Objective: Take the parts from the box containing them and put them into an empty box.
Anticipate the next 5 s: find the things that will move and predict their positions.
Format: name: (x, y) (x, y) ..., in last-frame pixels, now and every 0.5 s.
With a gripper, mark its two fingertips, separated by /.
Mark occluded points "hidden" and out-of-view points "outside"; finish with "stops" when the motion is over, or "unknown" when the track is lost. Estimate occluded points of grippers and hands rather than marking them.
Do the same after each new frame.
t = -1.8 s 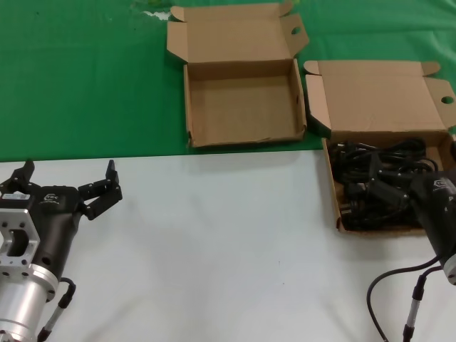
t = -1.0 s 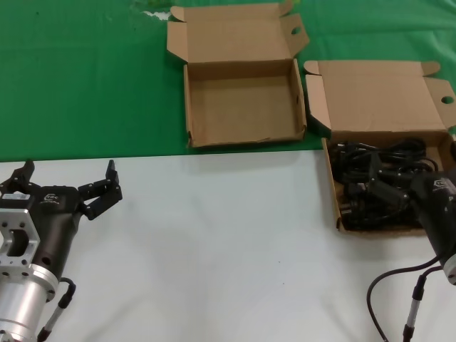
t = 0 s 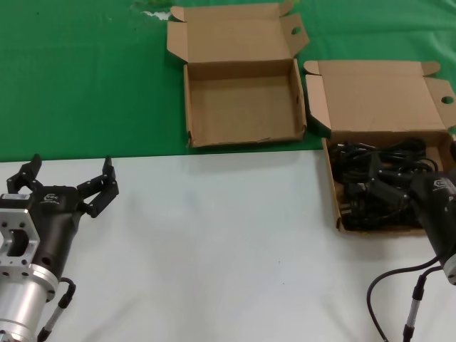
bundled black power cord: (396, 191) (396, 191) (396, 191) (396, 191) (396, 191) (396, 191) (396, 191) (396, 191) (398, 188) (402, 177) (404, 163)
robot's left gripper: (24, 163)/(94, 164) (36, 159)/(85, 159) (51, 156)/(72, 156) (59, 155)/(65, 155) stops
robot's right gripper: (359, 153)/(433, 142) (359, 155)/(432, 143) (355, 167)/(422, 132) (378, 188)/(420, 125) (402, 206)/(414, 135) (398, 205)/(403, 137) (405, 202)/(408, 135) (400, 198)/(404, 138) (396, 191)/(399, 148) (397, 183)/(399, 161) (398, 169)/(399, 160)

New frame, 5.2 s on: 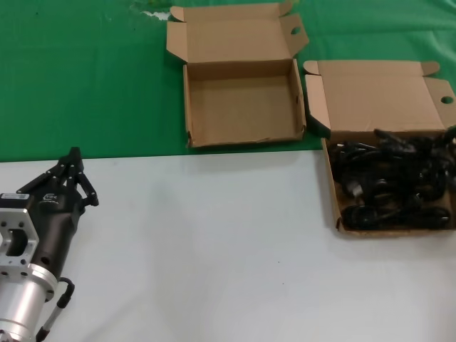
bundled black power cord: (405, 157) (390, 100) (311, 77) (258, 80) (244, 88) (241, 93) (247, 97) stops
robot's right gripper: (401, 157)/(402, 147) (378, 104)/(380, 94) (305, 80)/(305, 70) (251, 81)/(252, 71) (231, 89)/(230, 80) (227, 96)/(226, 87) (227, 103)/(226, 86) (234, 96)/(237, 61) (247, 85)/(262, 26) (263, 85)/(286, 18) (270, 98)/(303, 36)

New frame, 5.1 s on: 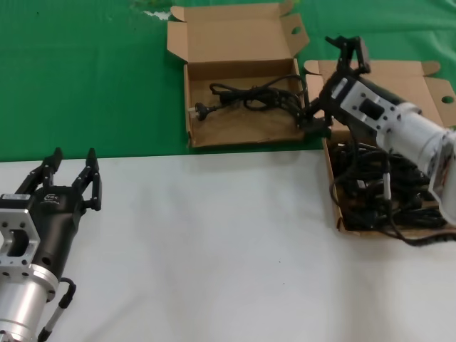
robot's left gripper: (53, 155)/(71, 156) (36, 159)/(85, 159) (24, 163)/(93, 163) (17, 166)/(98, 166) stops
robot's right gripper: (272, 101)/(308, 41) (287, 116)/(336, 66) (308, 130)/(367, 93) (333, 143)/(401, 119) (359, 153)/(433, 141) stops

